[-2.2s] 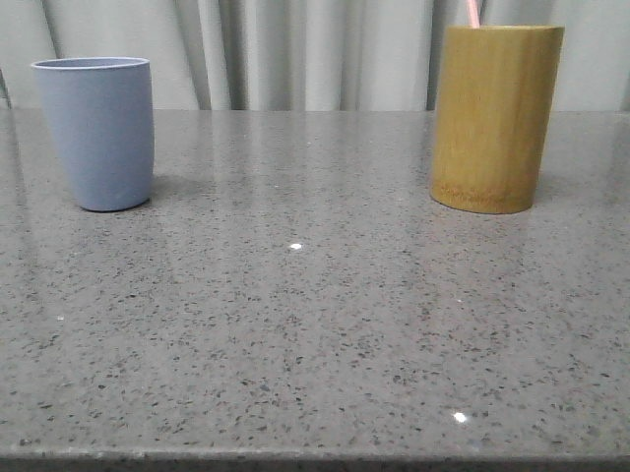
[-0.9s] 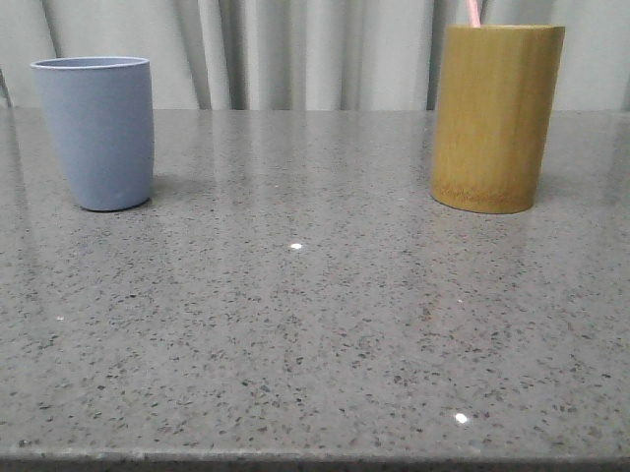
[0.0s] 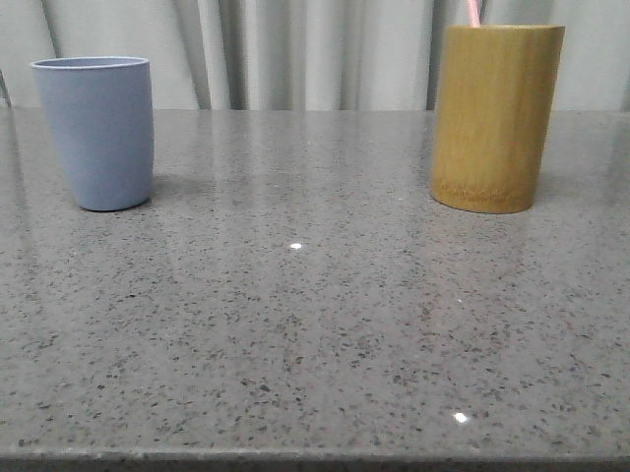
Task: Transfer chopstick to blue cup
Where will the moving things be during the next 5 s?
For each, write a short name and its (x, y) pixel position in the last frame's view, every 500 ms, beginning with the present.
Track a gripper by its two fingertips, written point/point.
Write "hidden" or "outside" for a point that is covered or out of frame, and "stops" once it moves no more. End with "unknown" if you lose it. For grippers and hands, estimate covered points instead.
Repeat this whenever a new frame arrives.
blue cup: (99, 133) (99, 133) (99, 133) (99, 133) (99, 133) (99, 133) (120, 106) (192, 94) (279, 113) (283, 125) (287, 127)
black gripper: outside outside outside outside (8, 59)/(75, 56) (26, 104)/(68, 101) (54, 88)/(79, 82) (133, 79)/(150, 72) (227, 103)/(244, 99) (233, 117)/(249, 112) outside

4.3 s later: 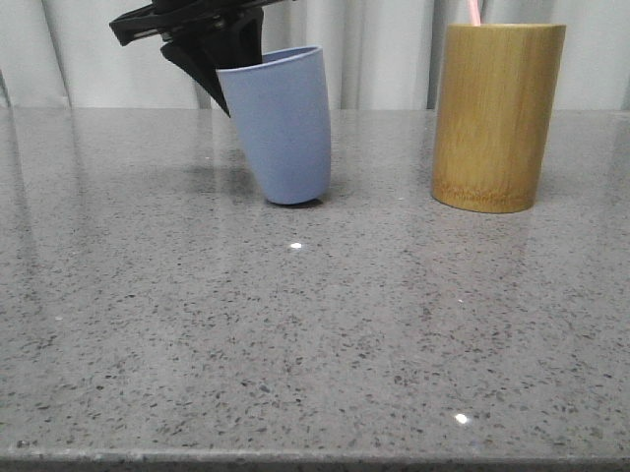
pink chopstick: (479, 47) (479, 47) (479, 47) (479, 47) (479, 47) (479, 47) (479, 47) (479, 47) (478, 47) (478, 44) (514, 4)

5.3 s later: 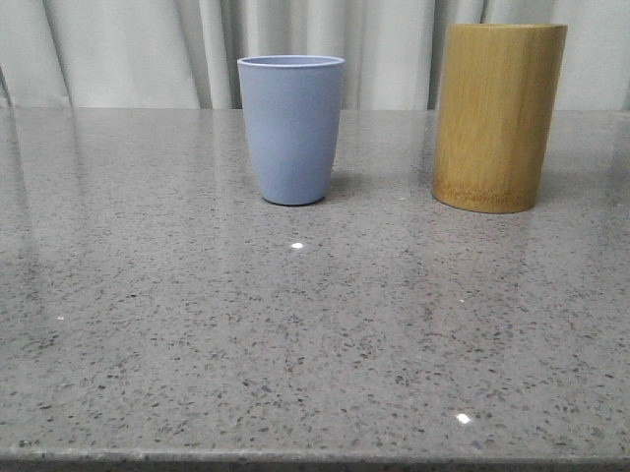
pink chopstick: hidden hidden hidden (290, 31) (274, 51) stops

